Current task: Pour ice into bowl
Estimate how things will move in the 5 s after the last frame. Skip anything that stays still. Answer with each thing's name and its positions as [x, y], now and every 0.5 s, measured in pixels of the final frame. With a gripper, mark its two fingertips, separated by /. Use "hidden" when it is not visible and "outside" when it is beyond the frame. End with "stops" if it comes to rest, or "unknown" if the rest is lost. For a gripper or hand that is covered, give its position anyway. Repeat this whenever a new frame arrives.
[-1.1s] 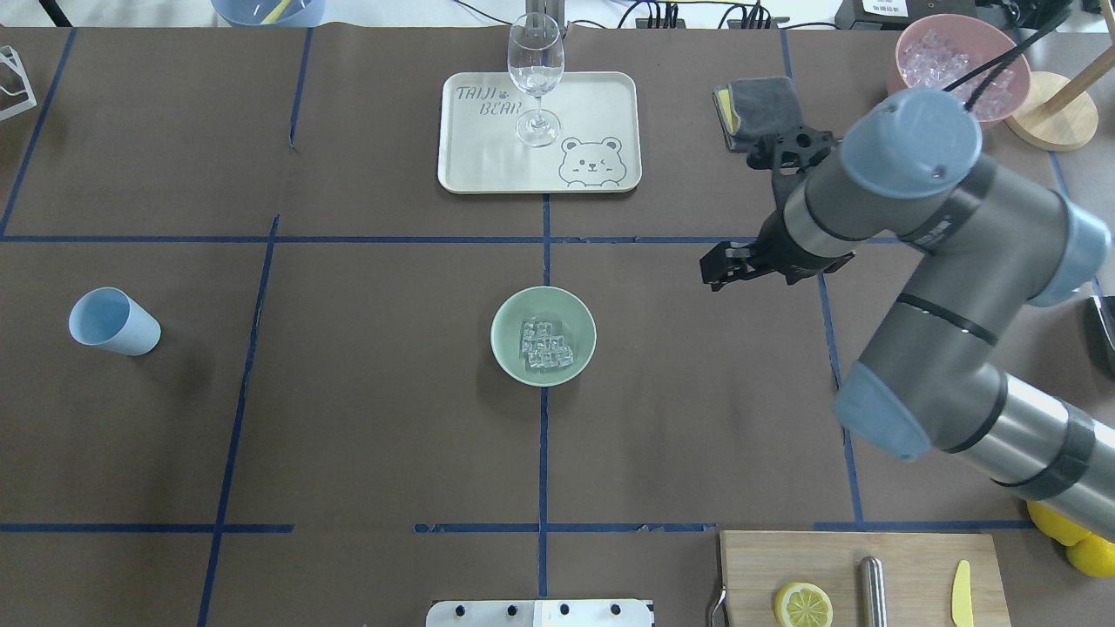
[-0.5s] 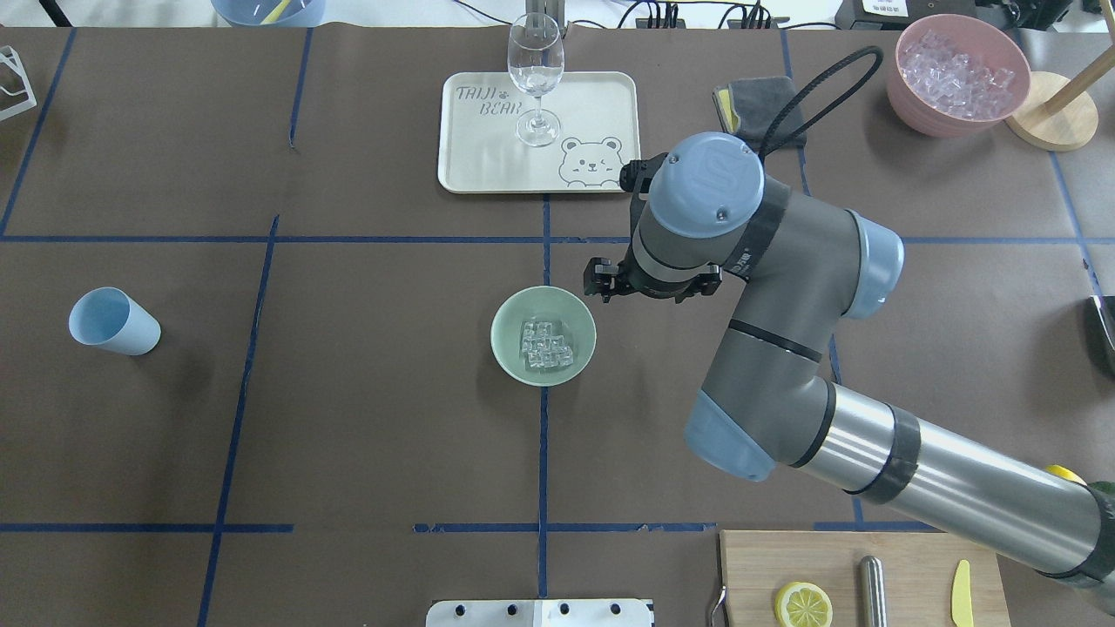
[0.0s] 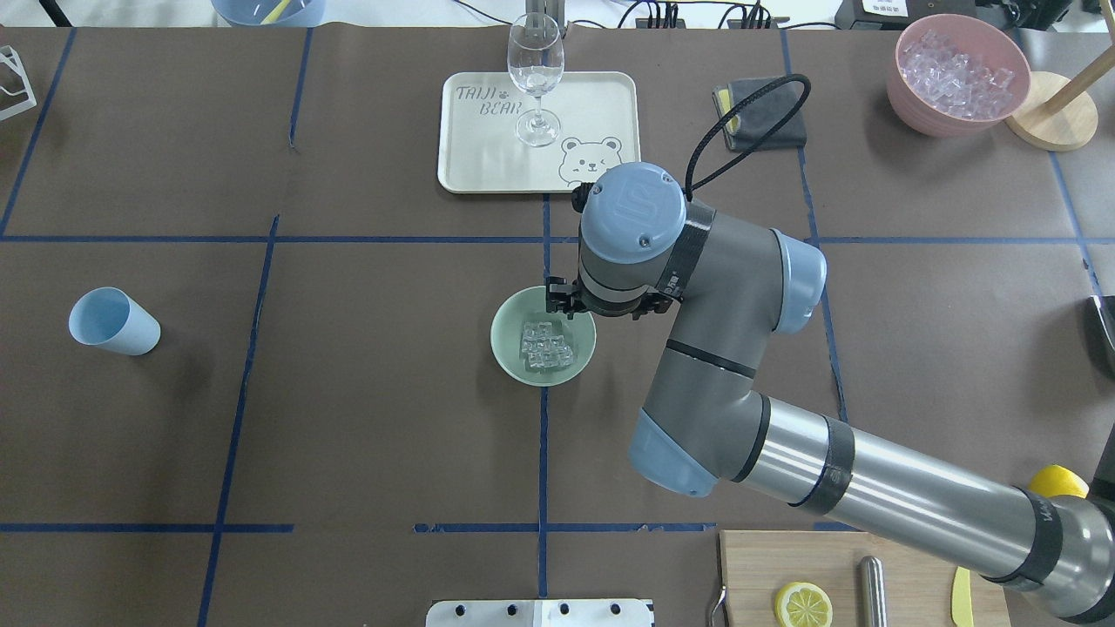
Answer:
green bowl with ice cubes: [544, 336] [544, 336] [542, 336] [541, 336] [544, 327] [557, 307] [656, 297] [770, 299] [857, 305] [890, 312] [889, 313]
robot's right gripper: [572, 312]/[632, 312] [573, 327]/[621, 326] [583, 335]/[604, 334] [583, 336]/[596, 335] [584, 332]/[588, 331] [606, 305]/[610, 305] [697, 287]/[700, 287] [817, 296]/[821, 296] [912, 307]/[916, 307] [931, 315]/[934, 315] [927, 314]/[930, 315]

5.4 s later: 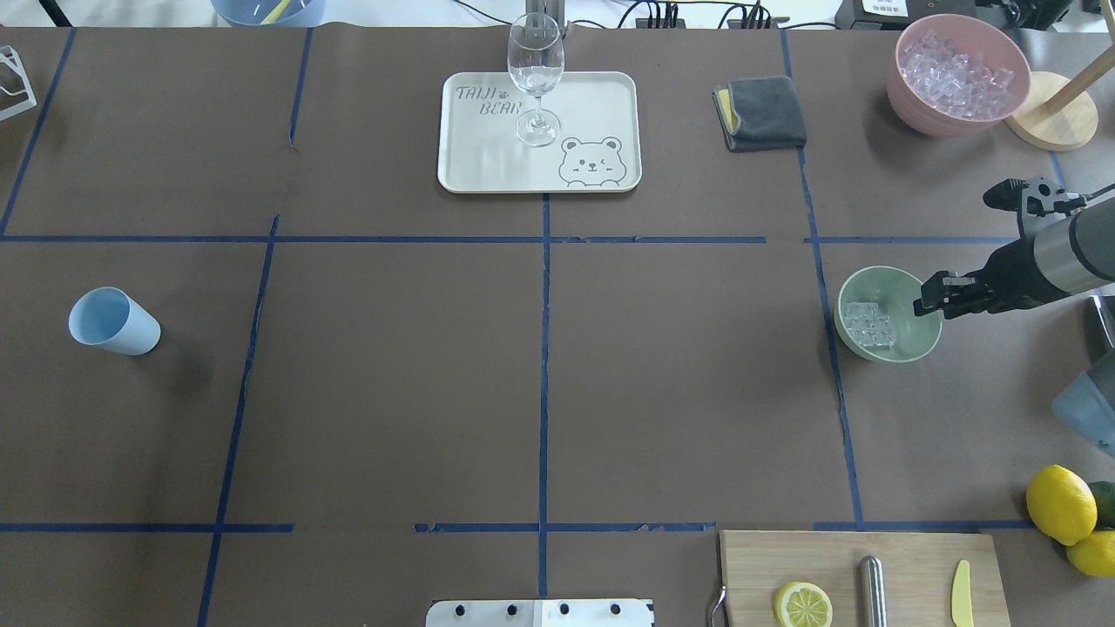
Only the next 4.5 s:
robot's right gripper: [916, 308]/[939, 310] [949, 271]/[1008, 276] outside outside outside outside outside outside stops

